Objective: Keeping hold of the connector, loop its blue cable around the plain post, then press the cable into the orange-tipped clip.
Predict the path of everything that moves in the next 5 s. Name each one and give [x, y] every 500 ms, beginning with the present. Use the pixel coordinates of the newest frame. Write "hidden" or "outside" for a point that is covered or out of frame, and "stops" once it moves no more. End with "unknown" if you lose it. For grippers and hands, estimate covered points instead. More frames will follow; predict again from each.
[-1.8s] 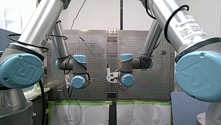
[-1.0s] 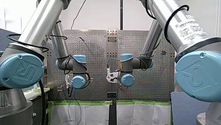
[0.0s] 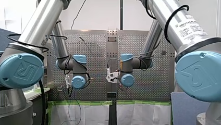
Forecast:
blue cable with connector: [83, 95] [83, 95] [83, 95] [83, 95] [83, 95] [83, 95] [82, 97] [82, 98] [82, 97] [83, 96] [84, 90]
robot's left gripper: [87, 76] [87, 76] [87, 76] [87, 76] [87, 76] [87, 76] [86, 81] [86, 81] [86, 81] [88, 77] [88, 65]
robot's right gripper: [119, 74] [118, 74] [118, 74] [118, 74] [118, 74] [119, 74] [118, 83] [119, 86] [119, 86] [119, 84] [116, 70]

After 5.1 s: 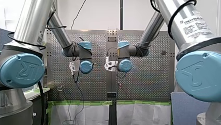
blue cable with connector: [84, 89] [83, 81] [80, 71] [76, 63] [72, 59] [71, 61] [71, 64] [70, 67] [71, 68] [74, 68] [75, 68]
robot's left gripper: [88, 63] [86, 49] [83, 35] [78, 18] [73, 7] [73, 11] [71, 26] [67, 35] [69, 38] [74, 42] [74, 46]
robot's right gripper: [116, 67] [115, 49] [116, 30] [118, 21] [118, 27] [119, 30] [119, 32] [119, 32] [118, 37] [118, 42] [116, 51]

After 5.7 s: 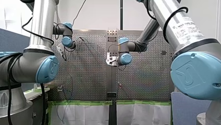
blue cable with connector: [76, 69] [77, 70] [78, 72] [78, 73] [80, 74] [82, 75] [82, 74] [82, 74] [82, 73] [82, 72] [82, 71]
robot's left gripper: [73, 46] [76, 51] stops
robot's right gripper: [115, 63] [116, 73] [115, 83] [117, 92] [124, 98] [128, 112] [132, 118] [133, 112] [136, 107] [134, 95] [134, 83]

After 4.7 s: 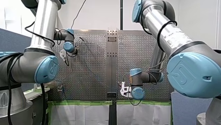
robot's left gripper: [75, 52] [75, 52] [75, 52] [75, 52] [74, 53] [73, 52] [74, 50] [74, 47] [75, 42] [74, 34] [76, 23]
robot's right gripper: [134, 91] [134, 78] [134, 82] [134, 84] [134, 87] stops

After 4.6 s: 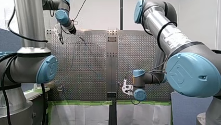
robot's left gripper: [74, 31] [77, 23] [82, 29] [81, 31] [78, 33] [73, 32] [72, 32] [72, 32] [76, 31] [88, 34] [96, 36]

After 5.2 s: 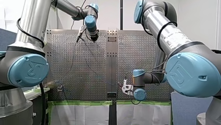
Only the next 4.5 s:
robot's left gripper: [95, 40] [92, 49] [89, 50] [87, 51] [84, 57] [85, 59] [88, 69] [93, 74] [97, 74] [99, 75]

